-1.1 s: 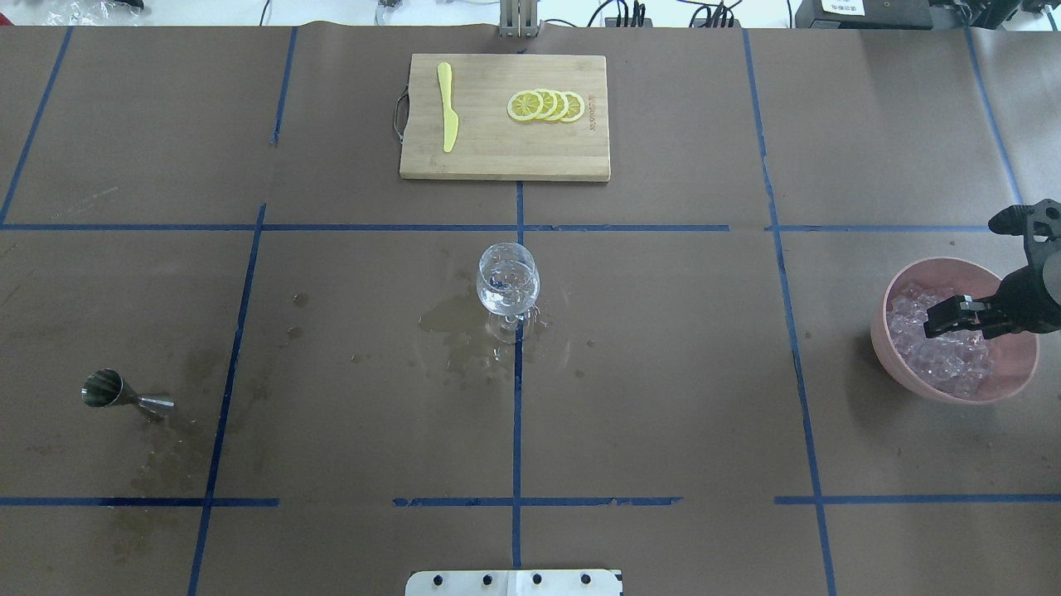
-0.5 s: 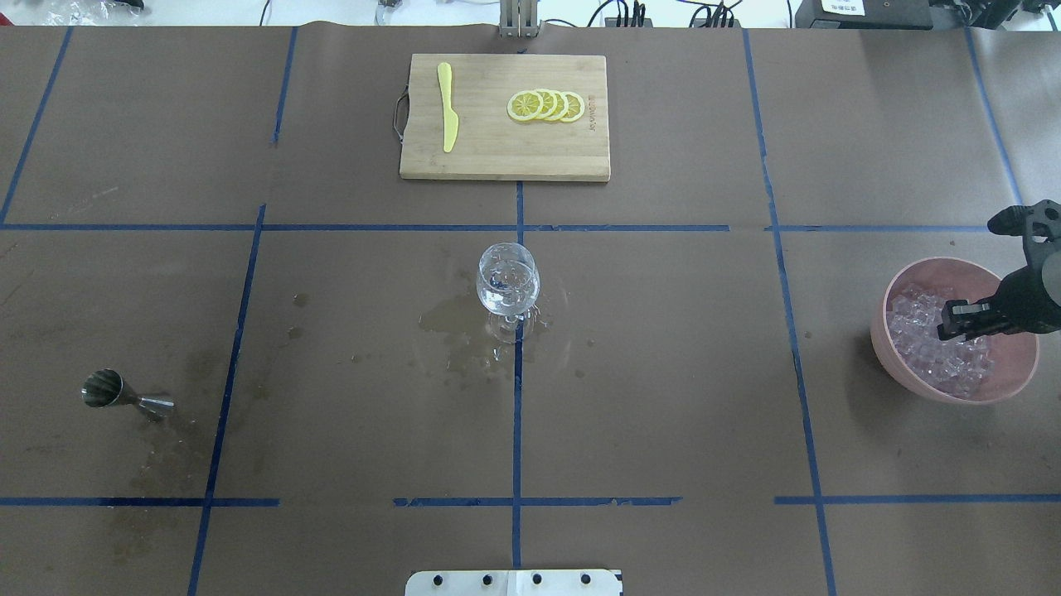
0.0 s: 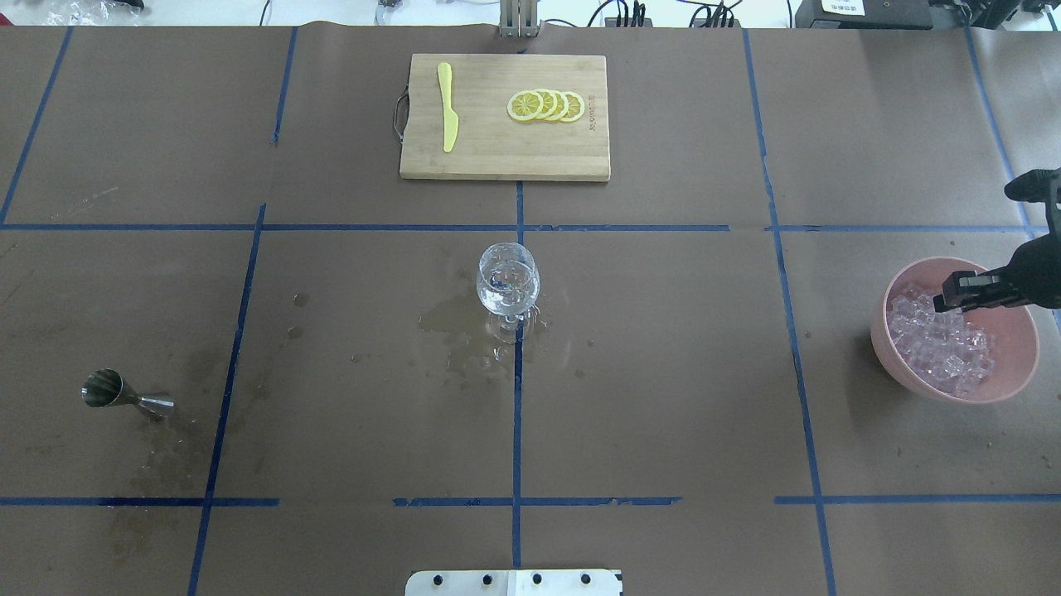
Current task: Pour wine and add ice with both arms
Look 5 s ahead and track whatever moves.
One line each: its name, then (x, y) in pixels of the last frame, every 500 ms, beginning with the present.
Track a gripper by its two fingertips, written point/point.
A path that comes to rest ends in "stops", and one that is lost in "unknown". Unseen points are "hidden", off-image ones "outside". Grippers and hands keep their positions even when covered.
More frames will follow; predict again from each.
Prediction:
clear ice cube: (937, 308) (821, 234) (702, 226) (583, 226) (511, 237) (504, 249) (503, 262) (506, 274) stops
robot's right gripper: (936, 309)/(953, 309) (820, 226)/(837, 231) (634, 206)/(652, 216) (531, 207)/(549, 219) (502, 231)/(519, 243) (495, 248)/(514, 260) (518, 220)/(567, 253) (722, 188)/(790, 213) (945, 172)/(1015, 179) outside outside

